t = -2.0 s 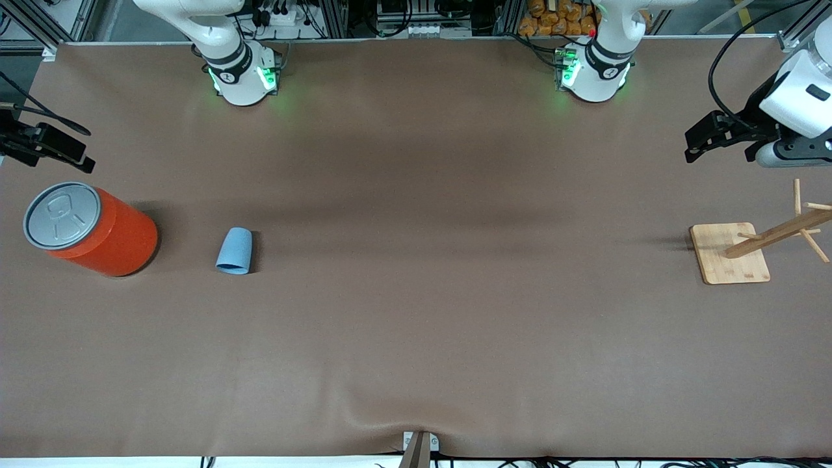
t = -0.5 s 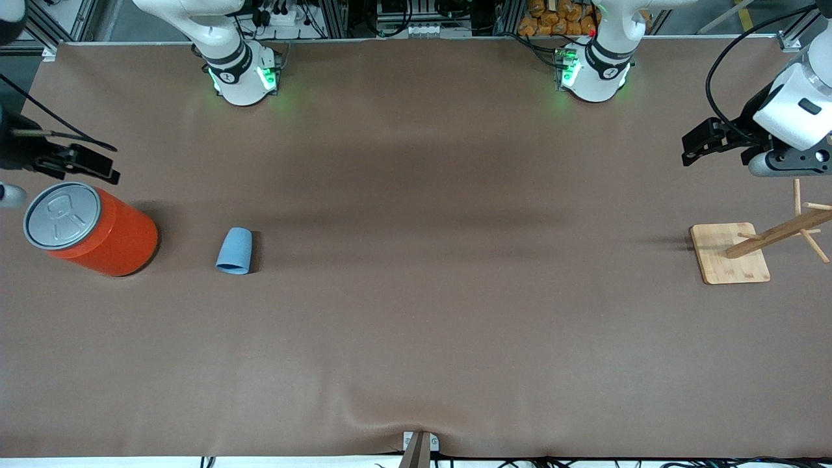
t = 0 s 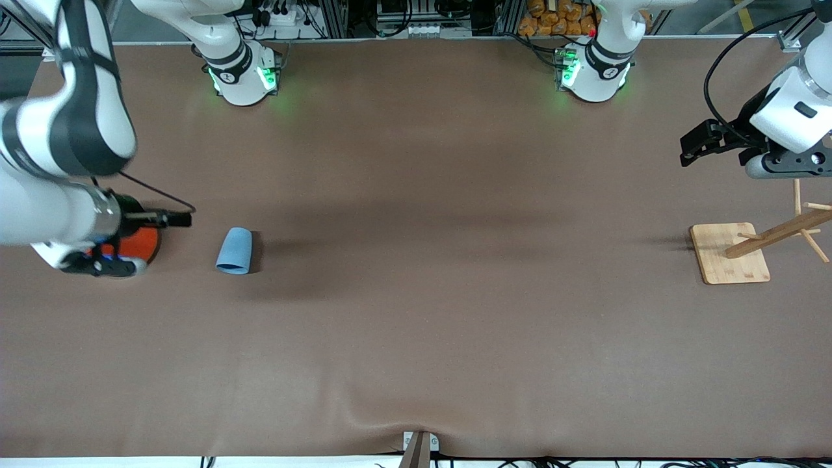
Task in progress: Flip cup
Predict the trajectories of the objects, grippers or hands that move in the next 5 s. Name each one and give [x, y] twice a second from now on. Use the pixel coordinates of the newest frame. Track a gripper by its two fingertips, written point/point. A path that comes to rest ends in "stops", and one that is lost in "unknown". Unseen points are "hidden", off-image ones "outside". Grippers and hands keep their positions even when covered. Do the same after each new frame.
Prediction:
light blue cup: [235, 251] [235, 251] [235, 251] [235, 251] [235, 251] [237, 251] [284, 245] [406, 223] [438, 205] [442, 219] [444, 221]
robot's left gripper: [685, 162]/[738, 160] [684, 162]/[737, 161] [684, 162]/[737, 161] [684, 162]/[737, 161] [683, 162]/[737, 161] [683, 162]/[737, 161] [683, 163]/[737, 161] [681, 163]/[734, 162] [678, 166]/[730, 165] [668, 173]/[718, 171] [633, 181]/[675, 181]
robot's right gripper: [144, 217]/[187, 219] [178, 243]/[215, 246] [206, 246]/[240, 247] [215, 248]/[250, 246] [214, 252]/[249, 249] [219, 253]/[248, 251] [262, 248]/[291, 243] [386, 223]/[413, 205] [440, 216]/[445, 190] [445, 231]/[443, 207] [447, 232]/[444, 206]

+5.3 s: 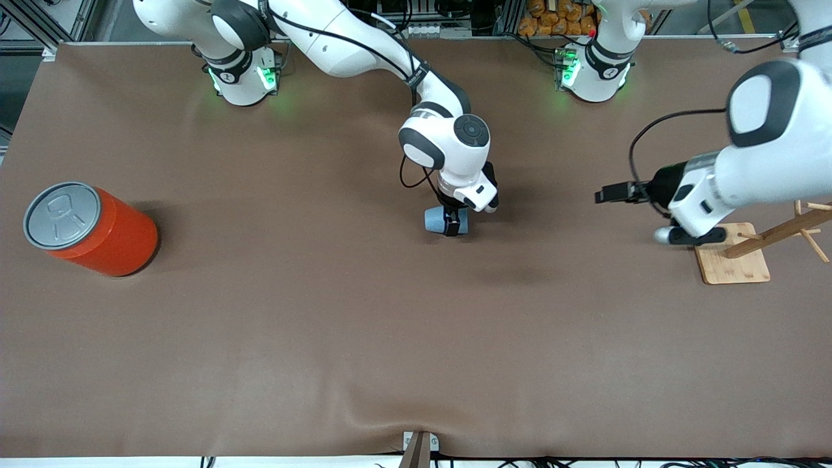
robot's left gripper: [597, 199]/[631, 198] [564, 219]/[596, 221] [533, 223]/[552, 229] [514, 225]/[524, 230] [498, 219]/[506, 224] [486, 216]/[493, 219] [465, 212]/[472, 214] [461, 212]/[467, 213] [458, 210]/[463, 212] [456, 213]/[458, 213] [454, 215]/[455, 215]
robot's right gripper: [447, 233]/[444, 204] [442, 225]/[440, 194] [408, 225]/[414, 189] [302, 259]/[323, 221] [157, 260]/[196, 227] [76, 218]/[129, 200] [57, 163]/[111, 167] [70, 149]/[121, 153] [71, 154]/[121, 158] [64, 156]/[115, 161] [62, 158]/[114, 163]

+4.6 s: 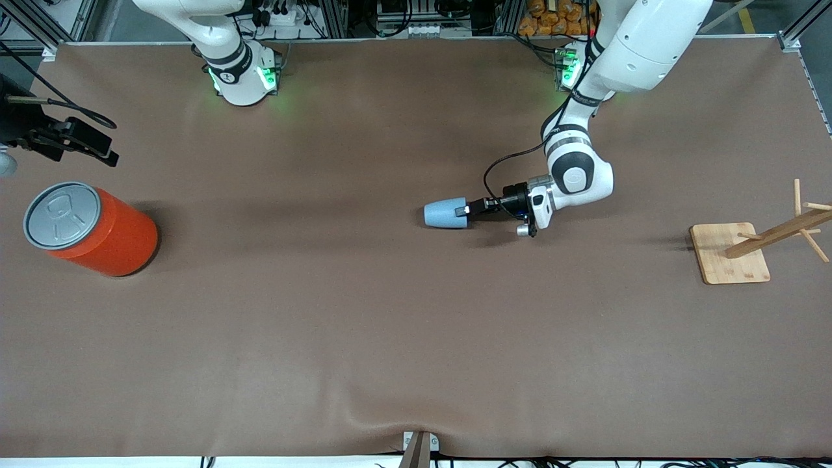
light blue cup: [446, 213] [447, 217] [451, 227] [472, 227] [506, 230] [551, 234] [595, 239] [611, 247] [621, 253] stops
robot's left gripper: [456, 213]/[457, 213] [454, 216]/[455, 216] [458, 227]/[458, 227] [468, 226]/[469, 226] [508, 228]/[509, 228] [556, 230]/[558, 231] [589, 236]/[591, 236] [610, 245]/[612, 244] [612, 256]/[614, 255] [613, 262]/[624, 260] [615, 264]/[651, 256]

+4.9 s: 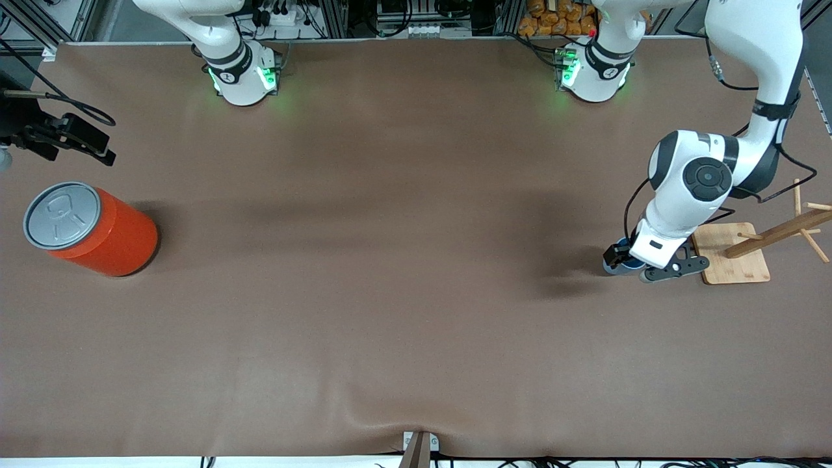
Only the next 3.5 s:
robot's left gripper: [614, 265]/[646, 258] [622, 253]/[663, 242] [642, 229]/[691, 218] [683, 206]/[736, 200] [714, 186]/[771, 185] [711, 161]/[768, 159] [698, 148]/[754, 146] [705, 145]/[760, 141]

